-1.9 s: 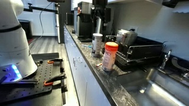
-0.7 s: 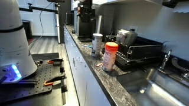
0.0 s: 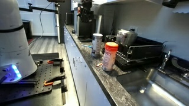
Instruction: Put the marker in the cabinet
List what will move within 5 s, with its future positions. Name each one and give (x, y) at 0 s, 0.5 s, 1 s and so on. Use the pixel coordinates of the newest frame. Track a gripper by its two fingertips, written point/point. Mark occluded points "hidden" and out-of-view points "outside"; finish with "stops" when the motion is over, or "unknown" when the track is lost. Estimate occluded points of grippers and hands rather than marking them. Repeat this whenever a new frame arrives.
gripper: (89, 24)/(83, 21) (83, 27)/(81, 23) (81, 29)/(80, 26) (81, 32)/(80, 29) (81, 36)/(82, 34) (80, 40)/(83, 38) (82, 42)/(85, 41) (83, 44)/(86, 42) (84, 46)/(86, 44) (84, 46)/(86, 45) (85, 45)/(85, 45)

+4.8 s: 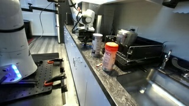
blue marker: (87, 45) (88, 44) (88, 37) (88, 30) (93, 24) (99, 16) (101, 10) (102, 7) (106, 4) (109, 1) hidden
gripper: (85, 45)/(85, 45) (86, 44)/(86, 43) (86, 38)/(86, 38) (86, 32)/(86, 31) (90, 25)/(90, 25) (96, 19)/(96, 19) (99, 13)/(99, 13) (100, 10)/(100, 10) (101, 10)/(101, 10) outside outside

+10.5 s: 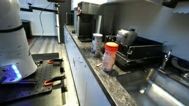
gripper: outside outside outside outside outside outside (98, 7)/(92, 9) (93, 11)/(87, 12) (90, 13)/(84, 14) (89, 13)/(83, 14) (88, 16)/(81, 17)

